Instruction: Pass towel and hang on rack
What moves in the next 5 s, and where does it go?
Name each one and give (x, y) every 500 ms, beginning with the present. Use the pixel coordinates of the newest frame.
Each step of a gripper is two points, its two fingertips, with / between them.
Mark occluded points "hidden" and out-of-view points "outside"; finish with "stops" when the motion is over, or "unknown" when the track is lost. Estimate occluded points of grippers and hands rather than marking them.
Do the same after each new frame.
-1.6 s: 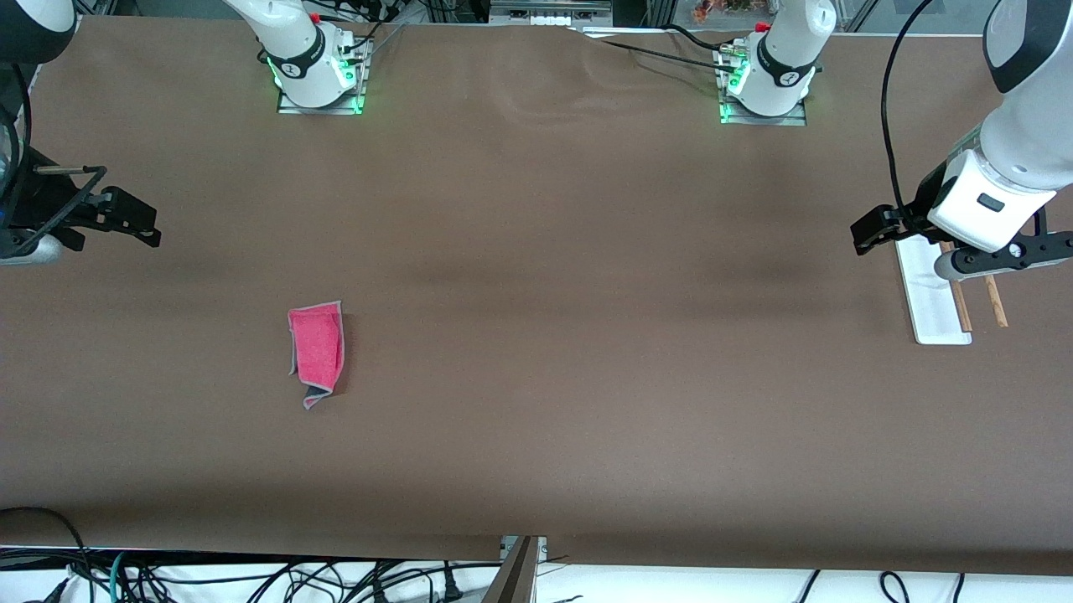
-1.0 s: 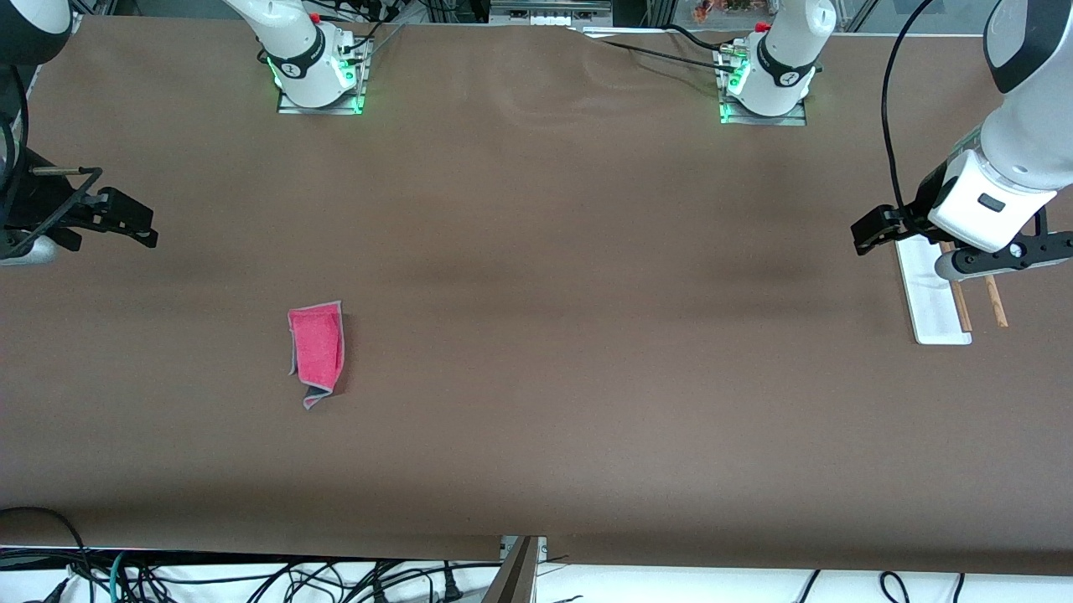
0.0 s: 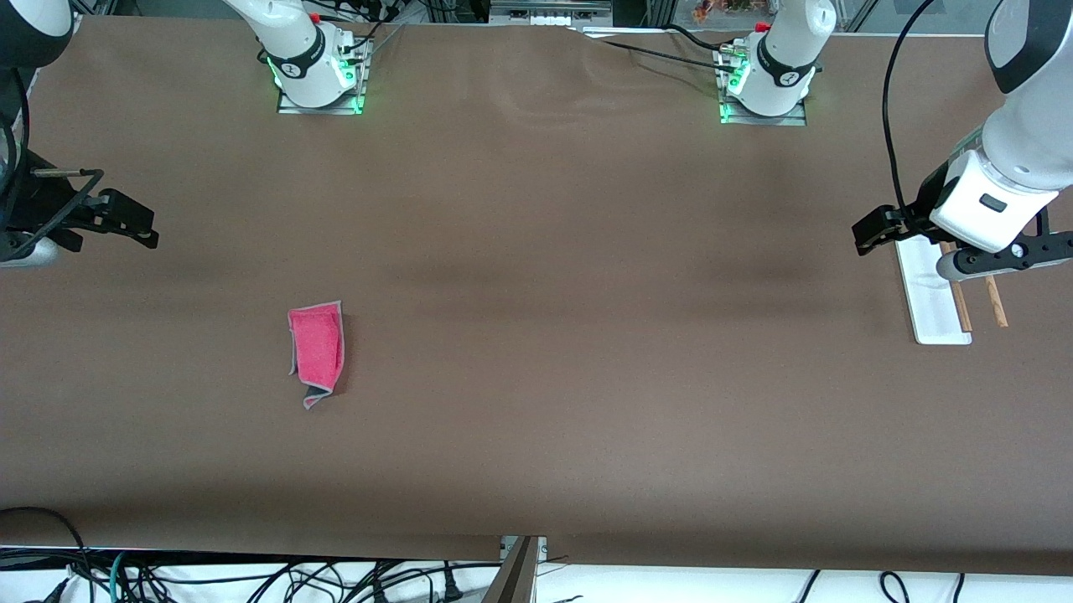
robot's right gripper: (82, 245)/(152, 243) (105, 263)/(171, 260) (112, 270)/(176, 267) (146, 296)/(207, 291) (210, 338)/(265, 331) (254, 374)/(303, 365) (275, 388)/(321, 380) (280, 388)/(325, 380) (293, 384)/(328, 377) (310, 378)/(327, 375) (315, 380)/(319, 379)

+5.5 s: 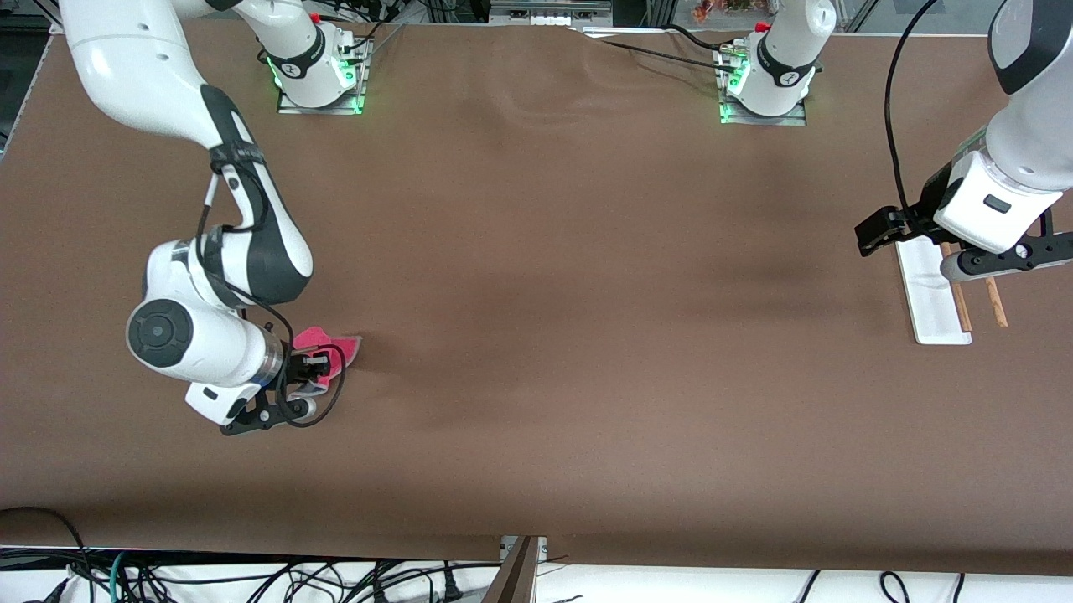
pink and grey towel: (324, 360) (368, 362) (434, 346) (492, 329) (540, 311) (567, 289) (573, 283) (573, 282) (573, 281) (575, 281) (599, 300)
robot's left gripper: (863, 248)/(928, 237) (861, 248)/(926, 238) (832, 262)/(897, 255) (780, 262)/(843, 261) (740, 263)/(783, 284) (670, 288)/(698, 328) (611, 284)/(632, 328) (603, 281)/(623, 327) (596, 282)/(613, 324) (600, 301)/(605, 312) (622, 319)/(623, 319)
robot's right gripper: (310, 378)/(315, 377) (350, 369)/(355, 368) (422, 348)/(427, 347) (503, 319)/(508, 318) (534, 301)/(539, 299) (566, 278)/(571, 276) (579, 272)/(585, 270) (584, 270)/(589, 267) (584, 271)/(589, 268) (584, 271)/(589, 268) (573, 278)/(594, 269)

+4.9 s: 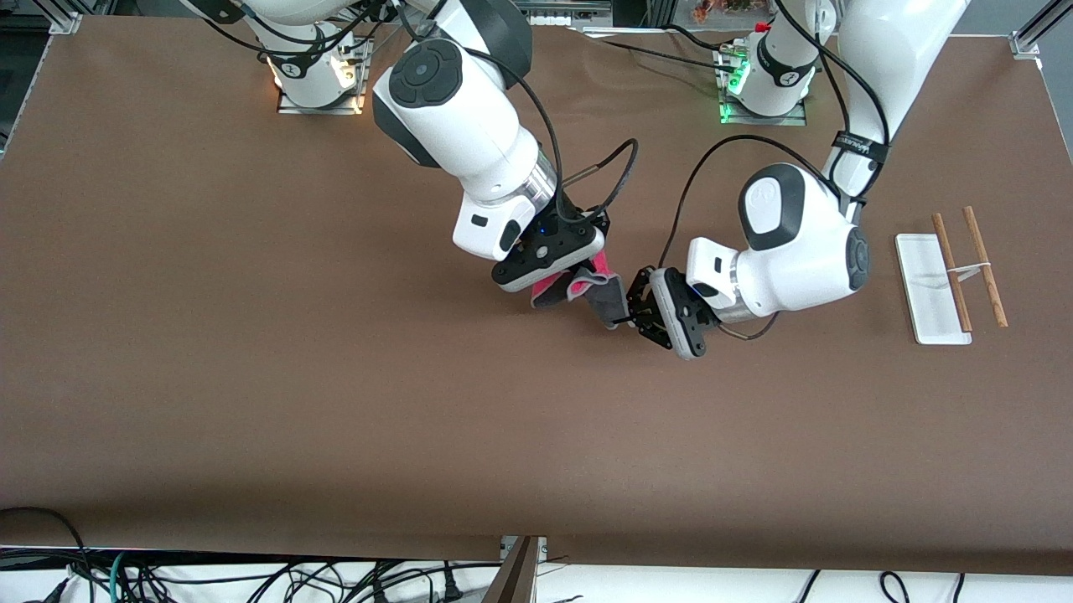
pink and grey towel: (580, 286) (673, 351) (789, 309) (904, 267) (943, 254) (963, 250) stops
robot's left gripper: (617, 317)/(617, 318) (661, 320)/(662, 321) (860, 294)/(860, 295) (964, 254)/(964, 255) (1018, 230)/(1018, 231) (1048, 242)/(1049, 243) (1062, 243)/(1062, 245) (1063, 239)/outside outside outside (1056, 231)/outside
robot's right gripper: (579, 275)/(591, 269) (550, 286)/(603, 263) (517, 304)/(575, 283) (400, 318)/(460, 309) (216, 306)/(280, 318) (96, 281)/(164, 306) (35, 278)/(110, 294) (21, 230)/(93, 241) (64, 209)/(133, 216) (63, 214)/(133, 217) (65, 224)/(135, 226)

